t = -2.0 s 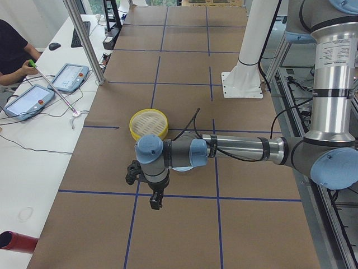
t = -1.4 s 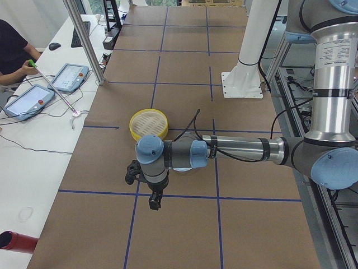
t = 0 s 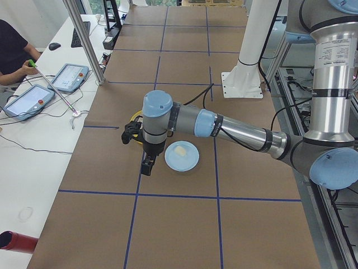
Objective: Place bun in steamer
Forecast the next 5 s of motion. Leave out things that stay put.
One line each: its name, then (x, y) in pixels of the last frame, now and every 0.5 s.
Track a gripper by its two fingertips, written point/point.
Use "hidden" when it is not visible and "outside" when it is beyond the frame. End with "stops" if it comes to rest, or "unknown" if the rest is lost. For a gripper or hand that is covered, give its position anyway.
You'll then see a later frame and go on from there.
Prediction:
robot's left gripper: (146, 165)/(155, 148) (150, 155)/(158, 139) (165, 151)/(169, 135) (177, 150)/(178, 135) (179, 151)/(180, 137) (179, 155)/(180, 142) (179, 158)/(180, 144) (180, 158)/(181, 144) (181, 157)/(181, 146) (181, 155)/(181, 150) (181, 152)/(181, 150)

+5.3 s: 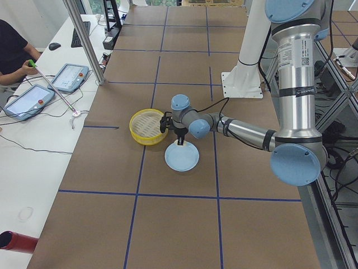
pale cream bun: (181, 142) (169, 132) (158, 121) (149, 113) (149, 118) (149, 123) stops
robot's left gripper: (181, 146)/(181, 144) (164, 131)/(164, 129) (152, 114)/(153, 113) (151, 117)/(151, 116) (151, 123)/(151, 121) (149, 126)/(150, 124) (147, 128)/(151, 119) (146, 120)/(151, 109) (138, 139)/(144, 125) (145, 184)/(150, 166) (160, 203)/(163, 182)

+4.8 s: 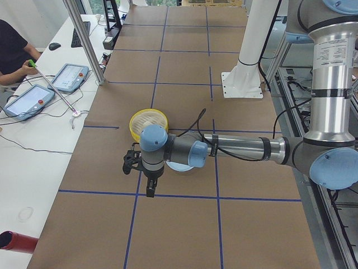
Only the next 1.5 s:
robot's left gripper: (151, 194)/(155, 174) (165, 208)/(170, 187) (168, 211)/(172, 190) (168, 210)/(172, 189)

